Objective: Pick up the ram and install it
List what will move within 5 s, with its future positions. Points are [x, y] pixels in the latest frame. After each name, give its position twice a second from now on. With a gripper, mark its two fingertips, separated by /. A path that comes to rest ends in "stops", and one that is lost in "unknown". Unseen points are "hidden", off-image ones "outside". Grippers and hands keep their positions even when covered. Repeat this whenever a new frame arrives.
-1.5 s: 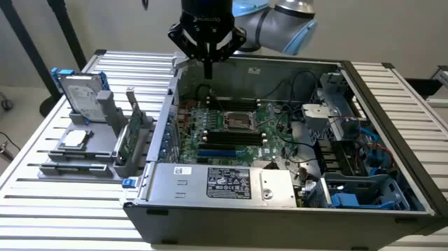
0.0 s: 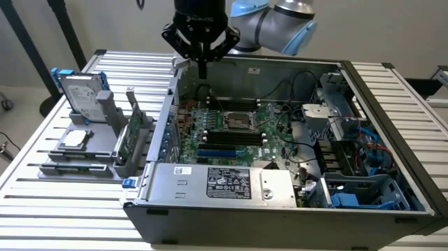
gripper: [206, 76]/[206, 76] [195, 76]/[194, 76] [183, 75]/[182, 75] [171, 75]/[170, 75] [159, 74]/[159, 74] [147, 74]/[147, 74] [135, 74]/[135, 74] [123, 74]/[123, 74] [111, 74]/[111, 74] [99, 76]/[99, 76] [87, 78]/[87, 78]

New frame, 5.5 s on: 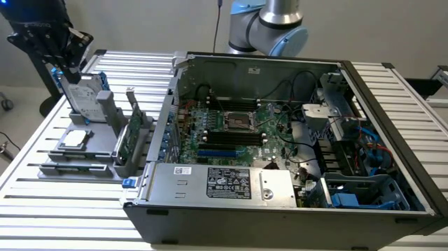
gripper: [79, 81]/[79, 80] [75, 84]/[74, 84] [71, 88]/[71, 88] [67, 94]/[67, 94] [64, 99]/[64, 99] [61, 105]/[60, 105] [59, 108]/[58, 108] [58, 110]/[58, 110] [53, 112]/[53, 111] [52, 113]/[52, 113] [53, 117]/[53, 117]

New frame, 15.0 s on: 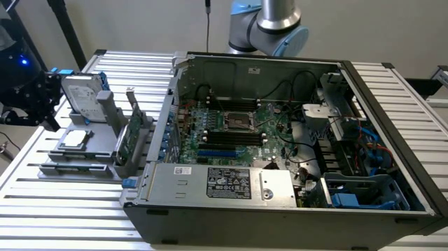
gripper: [54, 129]/[54, 130] [55, 130]/[54, 130] [55, 130]/[55, 131] [56, 132]/[55, 132] [55, 135]/[55, 135] [55, 137]/[55, 137] [55, 137]/[55, 137] [55, 137]/[55, 137] [55, 137]/[55, 137] [51, 137]/[51, 137] [44, 138]/[44, 139]

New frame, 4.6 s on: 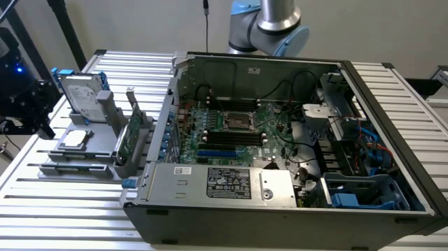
gripper: [50, 137]/[50, 138] [43, 139]/[42, 139] [38, 140]/[38, 140] [37, 140]/[37, 140] [38, 139]/[37, 140] [40, 137]/[35, 143] [41, 138]/[37, 143] [46, 137]/[37, 149] [50, 139]/[39, 154] [54, 143]/[44, 157] [59, 147]/[49, 161]

